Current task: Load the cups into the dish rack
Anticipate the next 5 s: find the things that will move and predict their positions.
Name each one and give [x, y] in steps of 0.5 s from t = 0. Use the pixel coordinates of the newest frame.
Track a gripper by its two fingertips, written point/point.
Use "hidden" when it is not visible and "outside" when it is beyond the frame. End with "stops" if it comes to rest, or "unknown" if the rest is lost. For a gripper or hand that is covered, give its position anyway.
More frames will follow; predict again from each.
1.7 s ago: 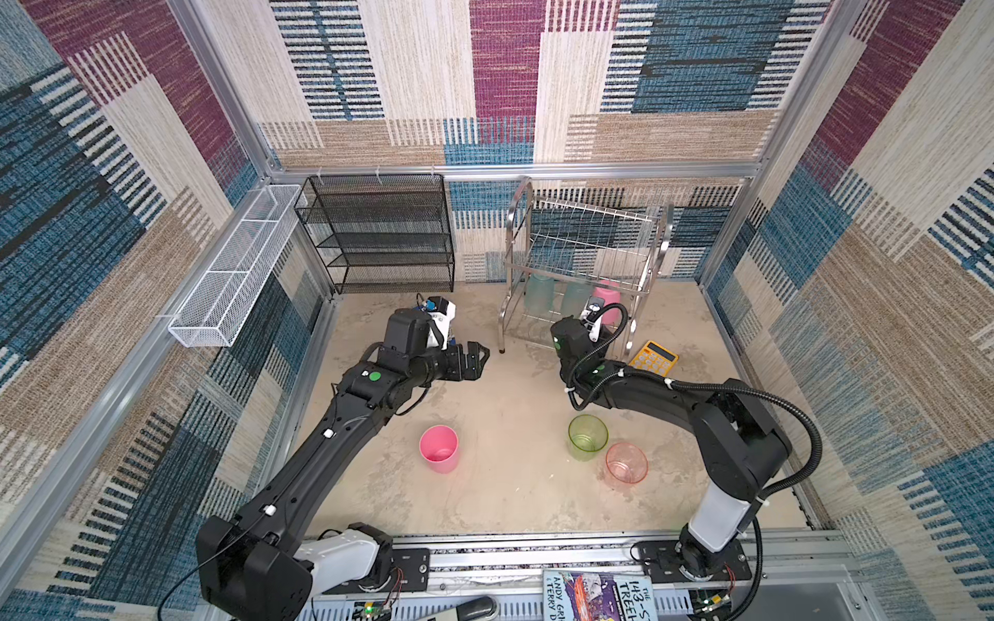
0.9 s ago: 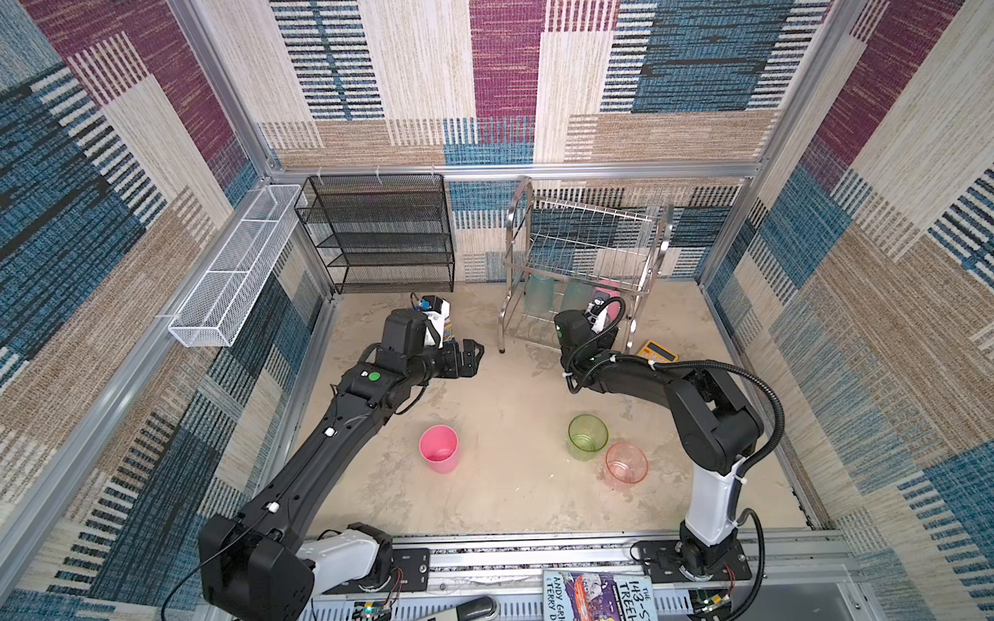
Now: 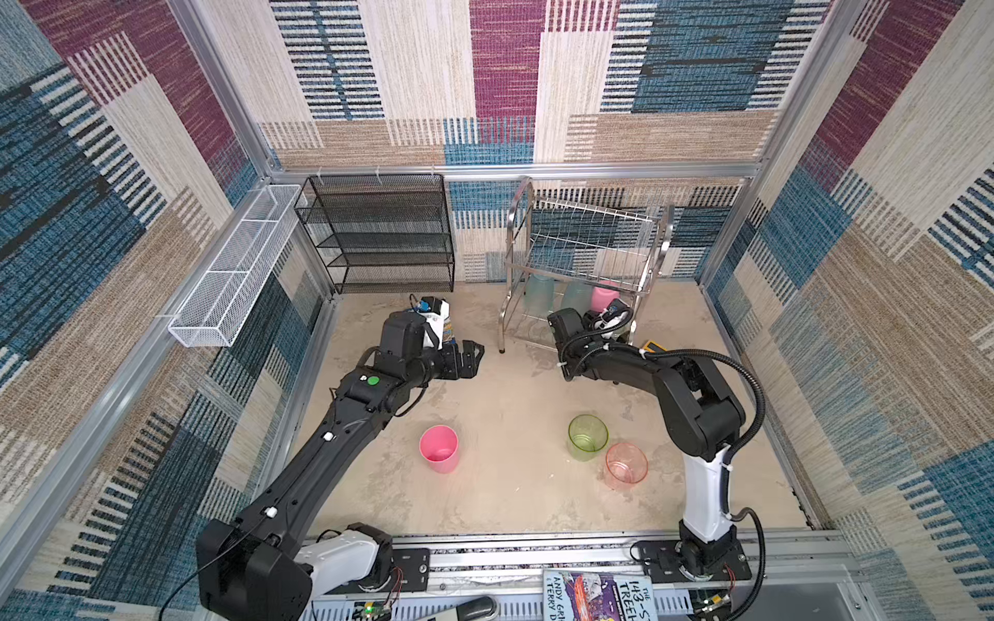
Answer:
robot's right gripper: [606, 316]/[627, 333] [597, 317]/[626, 336] [584, 317]/[618, 331] [571, 316]/[609, 325] [576, 318]/[614, 326] [571, 323]/[608, 326] [579, 325]/[616, 330] [589, 327]/[626, 334] [602, 329]/[638, 337] stops

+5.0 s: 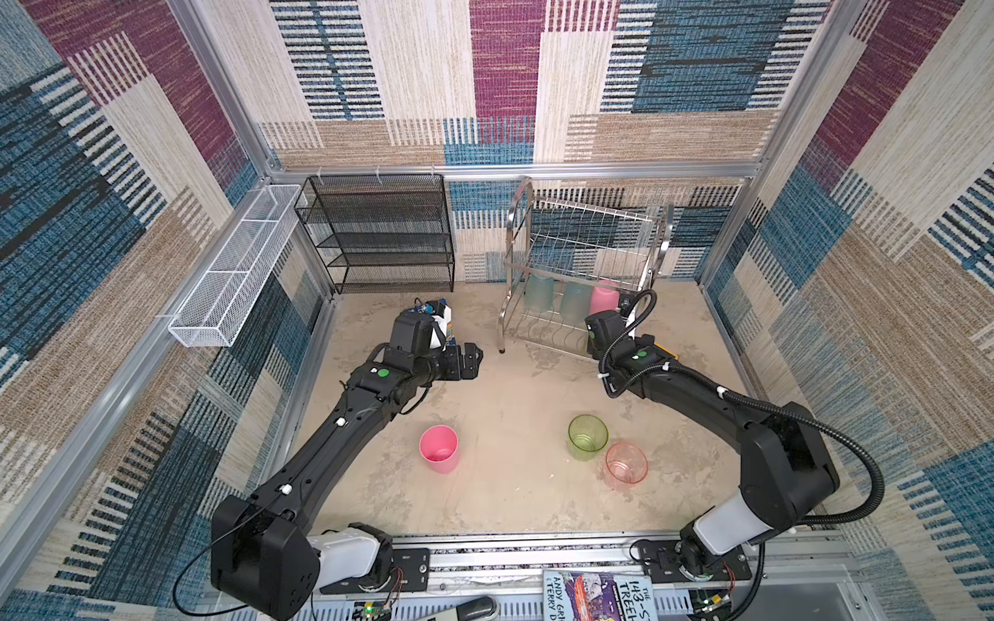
green translucent cup: [586, 436] [586, 436] [586, 436] [586, 436] [586, 436] [586, 436] [586, 437] [586, 431] [566, 414] [546, 390] [534, 376]
robot's left gripper: [444, 354]/[482, 354] [446, 357]/[483, 357] [458, 366]/[494, 368] [501, 386]/[534, 395] [539, 409]/[568, 423] [561, 415]/[581, 426] [572, 424]/[579, 428] [571, 424]/[573, 425] [551, 404]/[553, 406] [528, 387]/[531, 387] [509, 381]/[511, 381]
robot's right gripper: [603, 332]/[641, 339] [594, 334]/[633, 337] [581, 334]/[620, 333] [586, 351]/[624, 348] [602, 392]/[636, 395] [608, 400]/[639, 407] [608, 396]/[639, 404] [611, 394]/[641, 401] [613, 392]/[644, 400] [599, 386]/[626, 397] [590, 374]/[607, 392]

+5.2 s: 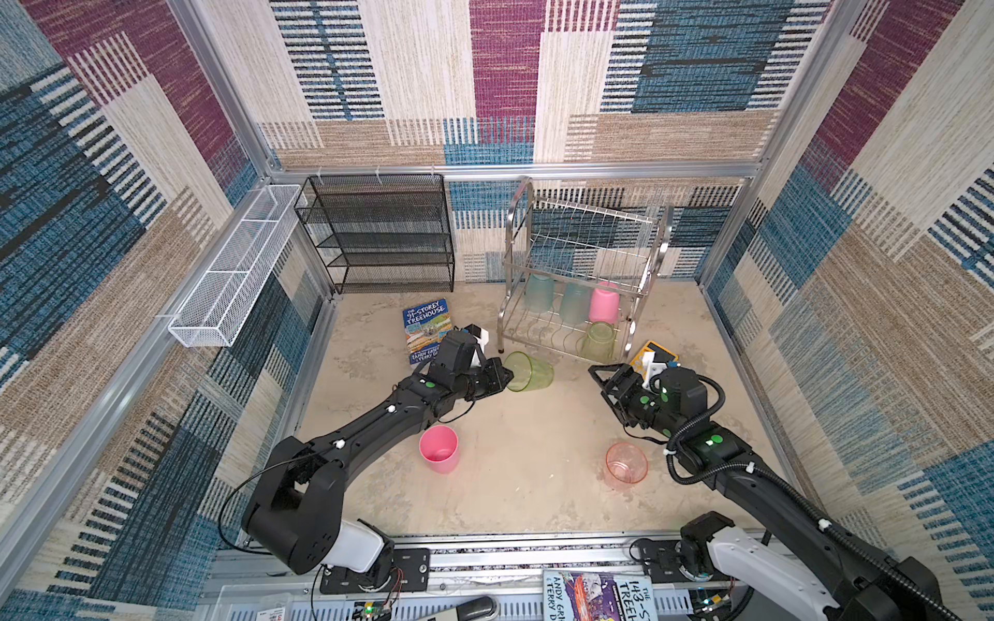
green translucent cup: [530, 371] [540, 359] [554, 352] [559, 351] [568, 350] [572, 349] [575, 347] [574, 342] [571, 336] hidden hidden
robot's left gripper: [511, 376]/[513, 375] [524, 362]/[525, 362] [539, 358]/[540, 357] [544, 357]/[545, 356] [553, 356]/[554, 356] [553, 359]/[559, 353] [534, 365]/[548, 356] [494, 359]/[525, 351] [458, 335]/[500, 340] [448, 351]/[488, 357] [439, 345]/[479, 347]
robot's right gripper: [590, 369]/[602, 392] [594, 355]/[594, 384] [585, 337]/[583, 369] [580, 327]/[577, 359] [578, 328]/[575, 358] [579, 328]/[578, 354] [585, 324]/[589, 348] [576, 322]/[589, 342] [558, 319]/[581, 333] [555, 317]/[582, 326] [551, 314]/[578, 323]

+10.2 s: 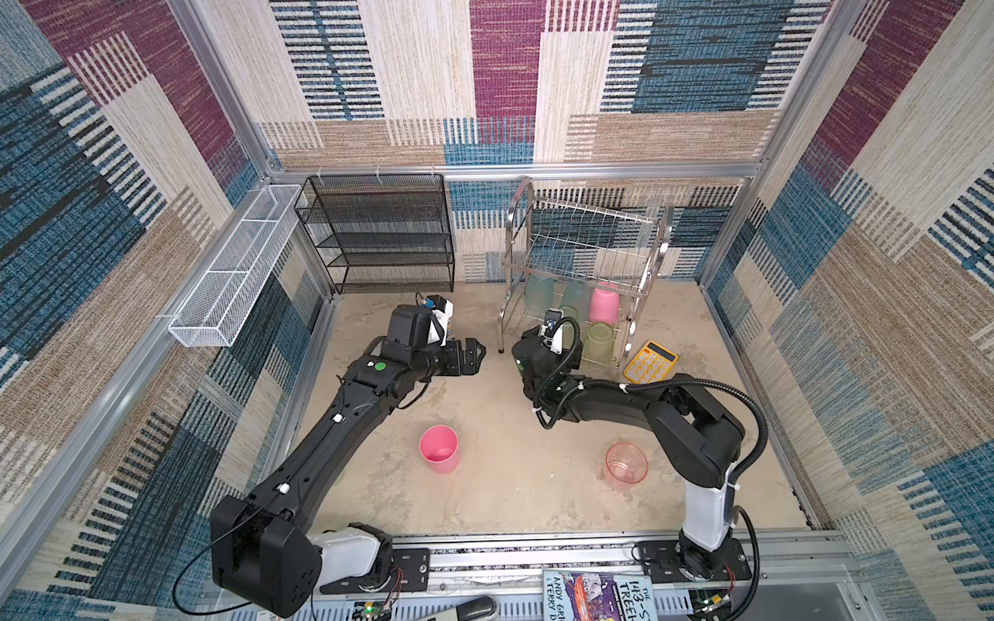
robot's left gripper: [447, 351]/[484, 351] [444, 351]/[482, 350] [472, 367]/[509, 371] [533, 400]/[567, 415] [566, 435]/[597, 455] [507, 415]/[538, 429] [494, 416]/[525, 428] [500, 413]/[530, 423] [499, 413]/[529, 422] [498, 409]/[528, 417] [470, 382]/[500, 380]
robot's right gripper: [540, 327]/[576, 334] [537, 357]/[577, 362] [576, 387]/[614, 395] [628, 396]/[659, 413] [635, 403]/[661, 420] [610, 399]/[637, 408] [601, 419]/[629, 425] [596, 461]/[619, 465] [597, 468]/[608, 470] [598, 454]/[600, 455] [549, 398]/[551, 398]

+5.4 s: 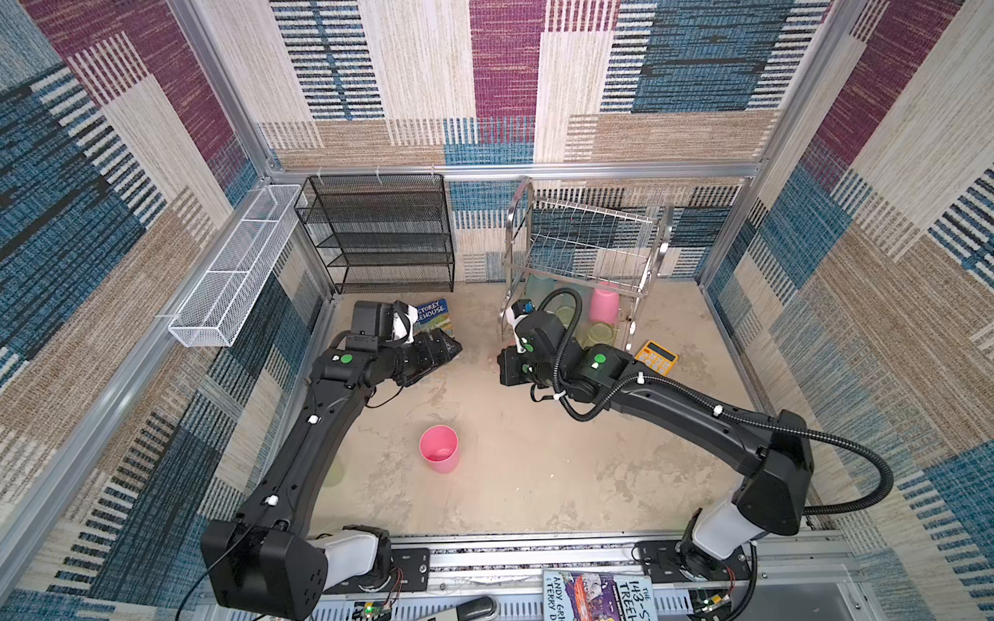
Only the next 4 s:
clear pink cup: hidden [475, 334] [452, 329] [441, 329] [439, 329] [438, 329] [449, 334] [467, 342] [491, 355]
robot's left gripper: [434, 364]/[461, 348] [427, 357]/[438, 325] [437, 348]/[435, 311] [440, 338]/[432, 305] [441, 336]/[433, 305] [438, 334]/[432, 306] [433, 330]/[436, 305] [459, 329]/[478, 315] [481, 342]/[506, 333]
robot's right gripper: [498, 359]/[500, 359] [467, 340]/[469, 339] [452, 337]/[453, 336] [437, 337]/[439, 336] [432, 336]/[433, 335] [429, 338]/[433, 335] [451, 342]/[468, 335] [525, 366]/[543, 369] [537, 365]/[554, 370]

